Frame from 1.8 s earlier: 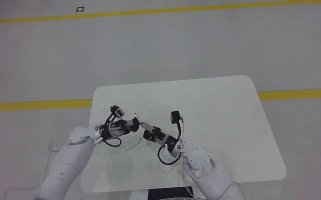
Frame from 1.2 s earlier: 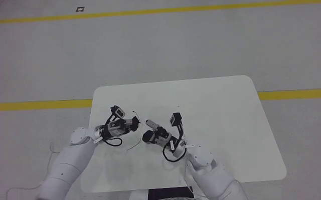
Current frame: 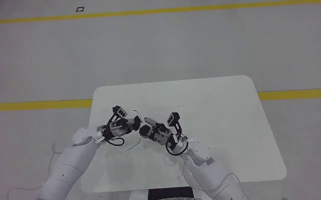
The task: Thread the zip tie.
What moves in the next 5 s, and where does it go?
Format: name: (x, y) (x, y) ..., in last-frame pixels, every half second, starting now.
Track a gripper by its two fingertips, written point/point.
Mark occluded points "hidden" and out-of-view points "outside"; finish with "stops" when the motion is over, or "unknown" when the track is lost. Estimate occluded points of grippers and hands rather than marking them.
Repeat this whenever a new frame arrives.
black zip tie: (140, 116) (140, 116) (140, 116) (139, 116) (140, 118) (145, 122) (147, 121) stops
robot's right gripper: (147, 117)/(141, 130) (146, 118)/(142, 126) (144, 120)/(142, 124) (143, 121)/(141, 124) (142, 122)/(142, 122) (144, 121)/(143, 121) (148, 120)/(147, 120) (152, 118)/(152, 118) (154, 118)/(154, 118) (156, 117)/(156, 117) (158, 117)/(158, 117)

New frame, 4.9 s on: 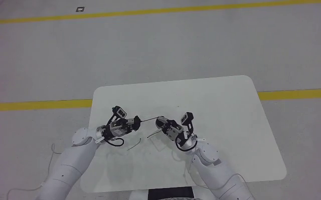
black zip tie: (150, 119) (146, 122) (143, 125) (143, 125) (142, 125) (142, 125) (142, 125) (142, 125) (142, 125) (142, 125) (144, 124)
robot's right gripper: (158, 117)/(157, 117) (157, 117)/(157, 118) (155, 118)/(148, 131) (146, 121)/(140, 134) (145, 120)/(141, 129) (148, 120)/(141, 134) (144, 120)/(138, 135) (143, 121)/(139, 132) (146, 120)/(139, 140) (143, 119)/(137, 135) (144, 120)/(141, 128)

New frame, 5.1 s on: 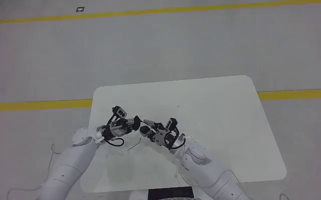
black zip tie: (145, 124) (148, 123) (149, 123) (149, 122) (150, 122) (150, 121) (151, 121) (151, 120) (144, 126) stops
robot's right gripper: (145, 119)/(141, 127) (150, 117)/(145, 124) (149, 119)/(148, 120) (151, 118)/(150, 120) (152, 118)/(151, 119) (153, 118)/(153, 119) (155, 117)/(155, 117) (163, 116)/(162, 117) (193, 107)/(173, 122) (197, 103)/(180, 115) (186, 108)/(178, 115)

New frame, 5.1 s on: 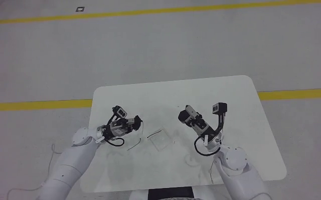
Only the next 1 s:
robot's right gripper: (188, 107)/(181, 113) (196, 103)/(190, 110) (196, 103)/(190, 110)

